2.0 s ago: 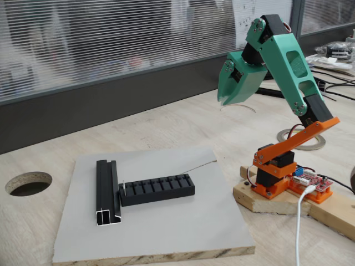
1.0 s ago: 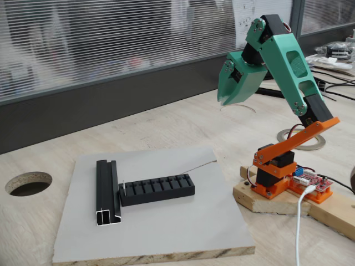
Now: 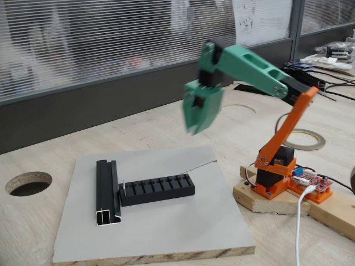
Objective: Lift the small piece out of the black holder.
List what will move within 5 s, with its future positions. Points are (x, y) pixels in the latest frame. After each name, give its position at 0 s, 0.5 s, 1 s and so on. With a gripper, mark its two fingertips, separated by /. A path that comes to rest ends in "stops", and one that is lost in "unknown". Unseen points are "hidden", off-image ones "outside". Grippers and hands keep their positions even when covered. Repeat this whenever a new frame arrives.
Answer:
gripper: (208, 139)/(206, 138) (154, 155)/(152, 153) (145, 171)/(142, 169) (138, 169)/(135, 167) (139, 171)/(136, 170) (138, 172)/(124, 164) (140, 171)/(108, 154) (154, 184)/(120, 174) (156, 191)/(121, 186) (140, 192)/(104, 186) (137, 191)/(101, 184)

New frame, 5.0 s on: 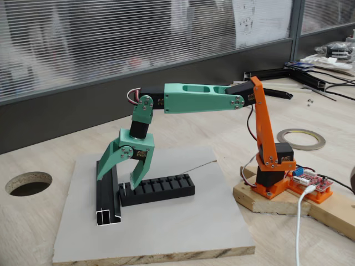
small thin metal piece: (124, 189) (124, 189) (124, 189) (124, 189) (124, 189) (124, 189) (125, 189) (129, 189) (130, 187) (127, 175) (117, 156)
gripper: (137, 191)/(101, 184) (137, 191)/(101, 184) (136, 198)/(98, 192) (138, 201)/(100, 197) (139, 204)/(101, 200) (138, 204)/(101, 200) (138, 205)/(126, 204) (138, 204)/(134, 203) (138, 204)/(136, 204) (132, 188)/(130, 188) (127, 178)/(125, 177)

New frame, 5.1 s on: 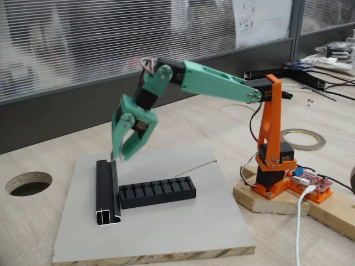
small thin metal piece: (114, 151) (112, 146) (110, 141) (109, 139) (110, 135) (111, 128) (113, 121) stops
gripper: (122, 167)/(120, 166) (116, 152)/(114, 151) (116, 152)/(114, 151) (115, 150)/(113, 149) (116, 139)/(114, 137) (116, 138)/(114, 137) (119, 132)/(117, 131) stops

